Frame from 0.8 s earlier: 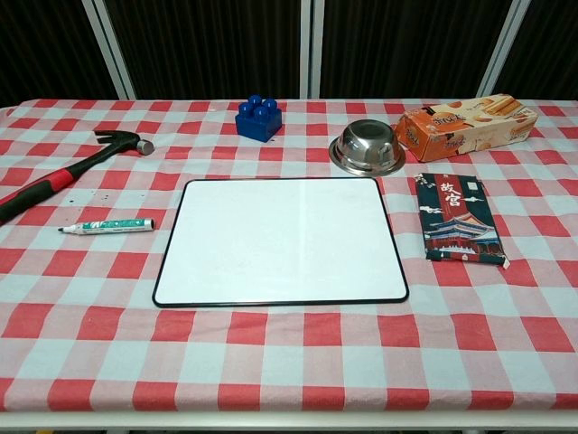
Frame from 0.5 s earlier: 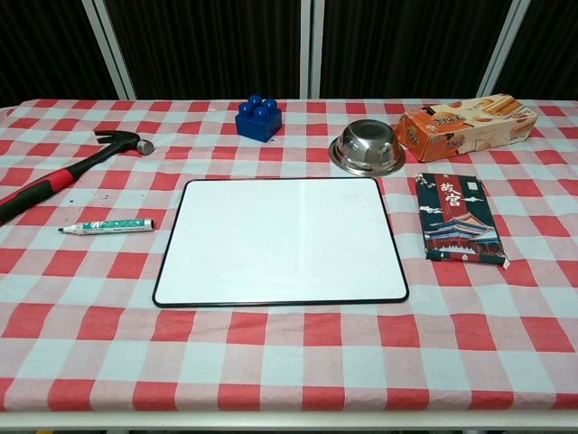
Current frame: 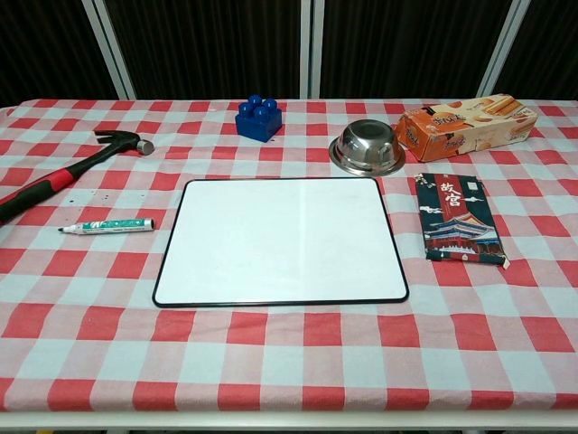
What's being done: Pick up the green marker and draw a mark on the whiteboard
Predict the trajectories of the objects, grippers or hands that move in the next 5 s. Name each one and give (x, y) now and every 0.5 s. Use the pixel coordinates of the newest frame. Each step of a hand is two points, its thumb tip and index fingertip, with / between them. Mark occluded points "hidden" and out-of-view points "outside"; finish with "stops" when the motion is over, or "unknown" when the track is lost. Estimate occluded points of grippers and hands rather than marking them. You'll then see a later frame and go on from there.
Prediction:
green marker: (107, 226) (107, 226) (107, 226) (107, 226) (107, 226) (107, 226) (109, 230) (124, 210) (192, 180) (237, 183) (249, 198)
five-fingered robot hand: outside (46, 167)/(72, 126) (89, 201)/(111, 168) (124, 227)/(141, 201) (115, 235)/(131, 210) (113, 238)/(127, 216) (119, 240)/(128, 220) (134, 217)/(139, 198) (197, 184)/(191, 172) (240, 188)/(228, 178) (254, 203)/(241, 192)

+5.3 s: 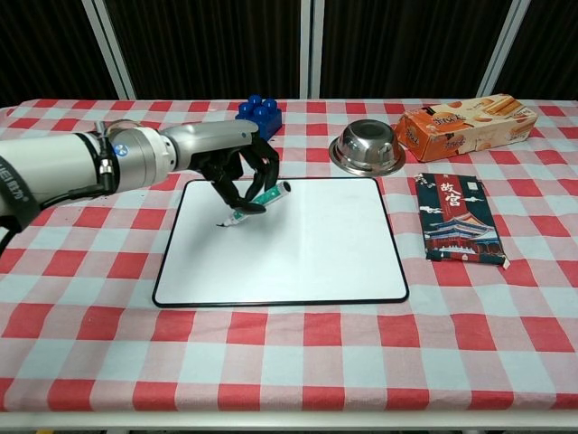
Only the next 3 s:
green marker: (256, 204) (291, 182) (275, 186) (264, 205) (228, 202) (167, 176) (129, 175)
five-fingered robot hand: (263, 209)/(248, 198) (297, 188)/(281, 176) (281, 190)/(266, 180) (270, 209)/(255, 199) (233, 208)/(226, 193) (153, 179)/(163, 145) (73, 164)/(93, 93)

